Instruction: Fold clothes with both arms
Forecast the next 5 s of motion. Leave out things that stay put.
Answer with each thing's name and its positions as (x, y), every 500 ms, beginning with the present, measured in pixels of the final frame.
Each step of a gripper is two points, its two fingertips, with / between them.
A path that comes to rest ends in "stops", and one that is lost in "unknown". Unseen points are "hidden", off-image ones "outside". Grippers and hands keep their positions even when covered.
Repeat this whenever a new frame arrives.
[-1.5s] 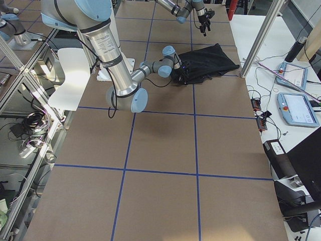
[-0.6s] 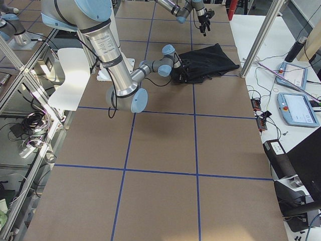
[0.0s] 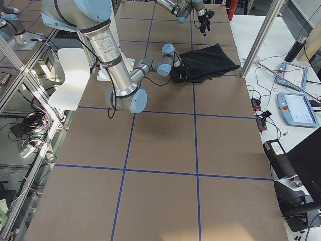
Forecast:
black garment: (204, 64) (198, 66) (193, 68) (190, 69) stops
robot's right gripper: (187, 80)/(187, 80) (177, 76)/(176, 76) (168, 76)/(168, 76) (171, 67)/(170, 73) (174, 64)/(173, 72) (175, 70)/(174, 73) (175, 73)/(175, 73) (173, 78)/(173, 78) (174, 82)/(174, 82) (173, 71)/(172, 77) (163, 70)/(161, 78)

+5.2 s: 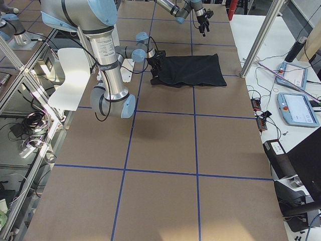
robot's left gripper: (209, 32)/(205, 37) (208, 32)/(204, 37) (208, 32)/(205, 37) (209, 32)/(205, 37) (209, 32)/(205, 37) (203, 34)/(200, 37) (179, 42)/(177, 44) (161, 52)/(162, 53) (154, 57)/(155, 58) (150, 59)/(152, 61) (151, 60)/(152, 61)
robot's right gripper: (161, 71)/(159, 78) (159, 77)/(159, 79) (160, 79)/(160, 79) (158, 86)/(158, 86) (158, 86)/(158, 87) (166, 74)/(165, 81) (165, 75)/(164, 85) (166, 76)/(165, 86) stops

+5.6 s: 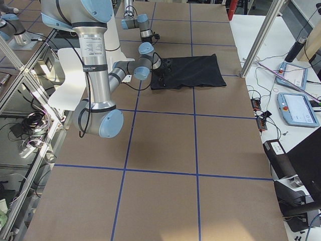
robot's left gripper: (151, 60)/(153, 61) (152, 60)/(152, 60) (152, 57)/(152, 57) (152, 56)/(152, 56) (152, 56)/(152, 56) (152, 56)/(152, 56) (152, 56)/(152, 56) (152, 56)/(152, 56) (152, 56)/(152, 56) (151, 54)/(151, 54) (146, 42)/(146, 42)
robot's right gripper: (166, 76)/(166, 87) (166, 77)/(166, 87) (167, 74)/(164, 84) (164, 73)/(159, 82) (163, 74)/(157, 82) (164, 75)/(158, 83) (163, 78)/(157, 85) (163, 79)/(159, 84) (163, 79)/(162, 80) (161, 73)/(160, 73) (144, 63)/(144, 64)

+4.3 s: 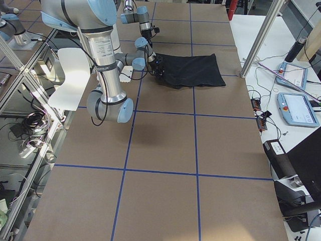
black garment: (186, 70) (182, 71) (179, 71) (175, 72) (177, 71) (179, 72) (181, 72) (183, 72) (185, 73) stops
robot's left gripper: (151, 55)/(151, 55) (148, 46)/(148, 46) (145, 41)/(145, 41) (156, 43)/(156, 43) (171, 43)/(171, 43) (185, 44)/(185, 44) (190, 50)/(190, 50) (193, 52)/(193, 52) (196, 53)/(197, 55) (197, 42)/(196, 46) (196, 39)/(194, 43)
robot's right gripper: (163, 75)/(163, 76) (149, 66)/(148, 67) (145, 61)/(145, 62) (158, 61)/(157, 61) (168, 64)/(168, 65) (175, 67)/(174, 68) (184, 69)/(184, 69) (191, 71)/(191, 72) (199, 75)/(197, 77) (201, 63)/(196, 71) (187, 63)/(183, 71)

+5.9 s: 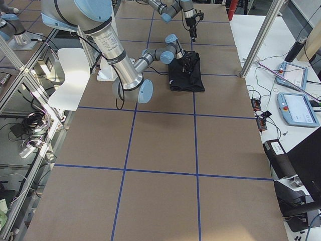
robot's left gripper: (196, 38)/(194, 42) (196, 38)/(194, 41) (195, 35)/(193, 39) (194, 20)/(190, 26) (195, 1)/(191, 7) outside outside outside/(175, 1) outside/(173, 0) stops
robot's right gripper: (191, 75)/(191, 75) (211, 77)/(211, 77) (215, 77)/(214, 78) (204, 79)/(203, 88) (191, 104)/(194, 115) (168, 142)/(172, 158) (149, 158)/(150, 176) stops

